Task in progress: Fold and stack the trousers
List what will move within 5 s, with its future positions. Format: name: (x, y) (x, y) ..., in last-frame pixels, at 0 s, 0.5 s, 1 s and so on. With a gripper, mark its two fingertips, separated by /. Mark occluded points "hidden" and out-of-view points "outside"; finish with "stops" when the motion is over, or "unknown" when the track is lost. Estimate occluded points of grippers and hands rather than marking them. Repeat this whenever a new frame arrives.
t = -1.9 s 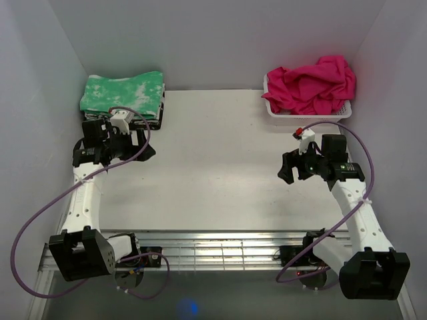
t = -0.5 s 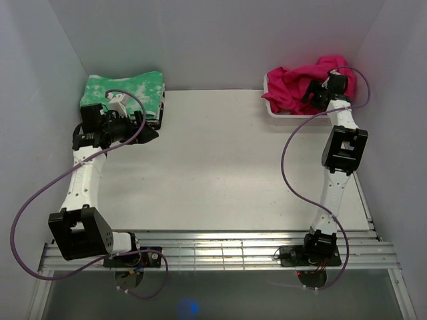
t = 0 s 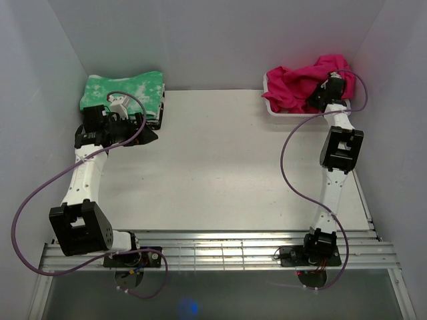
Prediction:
pink trousers: (311, 86) (304, 78) (313, 69) (298, 59) (280, 57) (239, 118) (233, 142) (252, 141) (276, 135) (300, 130) (240, 151)
white plastic basket: (308, 96) (305, 95) (302, 99) (292, 105) (284, 110) (286, 112) (286, 106) (292, 102) (302, 100) (311, 98) (312, 97)
robot's left gripper: (142, 138)/(157, 137) (143, 138)/(158, 136) (142, 136)/(158, 136) (143, 139)/(159, 138) (144, 140)/(159, 140) (143, 140)/(158, 140) (141, 140)/(158, 140) (141, 140)/(157, 140) (142, 143)/(158, 142) (141, 142)/(157, 142) (147, 143)/(162, 145)
robot's right gripper: (306, 101)/(307, 102) (313, 73)/(314, 73) (328, 30)/(329, 30) outside outside (250, 48)/(251, 48) (261, 116)/(261, 116) (314, 117)/(314, 116) (355, 100)/(355, 100) (346, 89)/(346, 89) (268, 94)/(268, 94)

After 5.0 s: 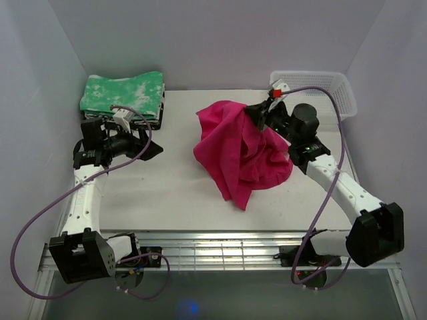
pink trousers: (241, 150) (234, 158) (234, 159) (235, 159) (235, 159) (240, 159) (249, 163) (245, 160) (247, 151) stops
robot's left gripper: (149, 144)/(163, 149) (156, 152)/(168, 163) (203, 177)/(201, 198) (220, 175)/(215, 195) (200, 154)/(204, 175) (209, 175)/(205, 196) (216, 196)/(216, 196) (206, 129)/(206, 129) (198, 78)/(200, 79) (186, 109)/(197, 126) (221, 203)/(211, 223)
robot's right gripper: (245, 107)/(246, 106) (263, 110)/(282, 100) (281, 167)/(297, 169) (278, 172)/(289, 177) (288, 157)/(289, 157) (299, 147)/(300, 147) (309, 141)/(310, 141) (326, 144)/(326, 144) (328, 148)/(329, 147) (317, 158)/(332, 154) (291, 193)/(304, 191)

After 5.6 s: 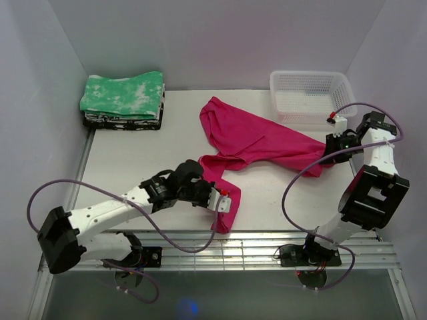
pink trousers: (249, 151) (235, 148) (223, 147) (223, 149) (223, 151) (222, 151) (224, 151) (232, 149) (230, 142) (222, 138) (222, 138)
robot's left gripper: (218, 196)/(218, 196) (145, 140)/(145, 140) (104, 134)/(104, 134) (105, 154)/(116, 156) (98, 162)/(108, 175) (127, 188)/(132, 205) (132, 184)/(132, 186) (127, 154)/(127, 154) (127, 145)/(127, 145) (103, 136)/(115, 134) (110, 164)/(122, 168)
robot's right gripper: (320, 163)/(320, 163) (337, 156)/(338, 156) (339, 154)/(340, 153) (327, 154)/(328, 154) (329, 154)/(329, 154) (330, 155)/(330, 154) (330, 153)/(331, 153) (341, 157)/(341, 157) (321, 141)/(321, 141) (314, 139)/(329, 132) (320, 162)/(334, 162)

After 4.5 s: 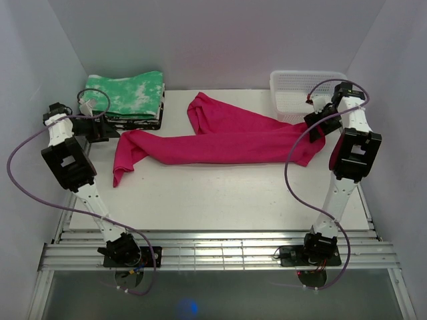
pink trousers: (222, 138) (222, 138) (222, 138) (222, 138) (222, 138) (222, 138) (218, 141) (219, 149) (219, 151) (219, 151) (231, 160)
robot's left gripper: (109, 139)/(120, 135) (105, 156)/(118, 160) (108, 164)/(121, 168) (104, 164)/(117, 166) (111, 178)/(123, 182) (118, 167)/(125, 170) (91, 141)/(91, 141) (93, 169)/(94, 169) (90, 176)/(101, 170) (88, 172)/(101, 168) (90, 171)/(102, 168)
robot's right gripper: (311, 142)/(324, 135) (327, 152)/(342, 149) (303, 169)/(310, 172) (304, 160)/(308, 162) (309, 155)/(309, 155) (318, 146)/(318, 146) (346, 134)/(346, 134) (354, 160)/(354, 160) (330, 171)/(339, 170) (303, 161)/(314, 153) (316, 168)/(316, 167)

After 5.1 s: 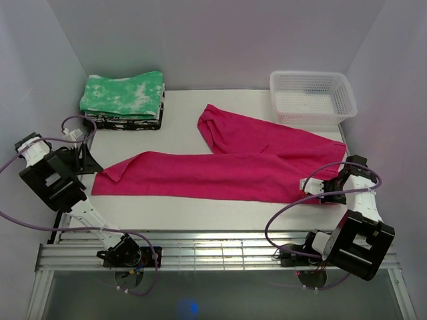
pink trousers: (234, 162) (233, 162) (232, 162) (231, 162) (230, 161) (230, 161) (229, 167) (227, 171) stops
robot's left gripper: (95, 171)/(104, 169) (121, 181)/(130, 193) (116, 179)/(119, 183) (104, 153)/(104, 153) (94, 147)/(108, 154) (121, 185)/(130, 188) (112, 194)/(122, 197) (99, 194)/(111, 200) (170, 126)/(180, 134) (248, 144)/(257, 154) (254, 145)/(262, 152)
robot's right gripper: (332, 199)/(332, 198) (335, 195)/(335, 194) (336, 191)/(336, 190) (337, 192)/(337, 192) (335, 191)/(336, 167) (326, 169)/(329, 164) (316, 181)/(319, 179) (319, 174)/(326, 166) (306, 148)/(315, 141) (305, 165)/(314, 163) (305, 167)/(314, 165)

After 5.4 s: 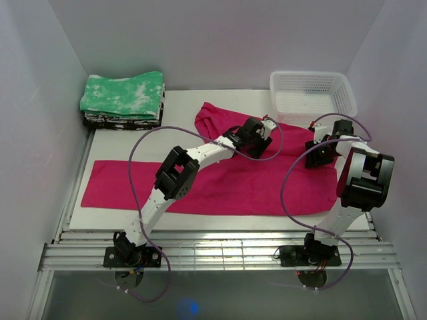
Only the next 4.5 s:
pink trousers: (226, 172) (226, 172) (226, 172) (226, 172) (227, 171) (223, 167) (219, 167) (217, 171) (216, 175) (215, 178)
robot's left gripper: (254, 147)/(262, 154) (258, 134)/(266, 141) (257, 143)/(260, 145) (254, 131)/(255, 132) (220, 93)/(221, 93) (155, 82)/(156, 82) (137, 103)/(138, 103) (121, 117)/(122, 117) (107, 128)/(108, 128) (102, 129)/(116, 131)
robot's right gripper: (306, 167)/(315, 165) (307, 167)/(315, 165) (307, 167)/(315, 165) (307, 167)/(315, 164) (309, 166)/(316, 163) (323, 168)/(331, 164) (325, 169)/(333, 164) (316, 174)/(326, 166) (315, 176)/(324, 170) (311, 170)/(320, 163)

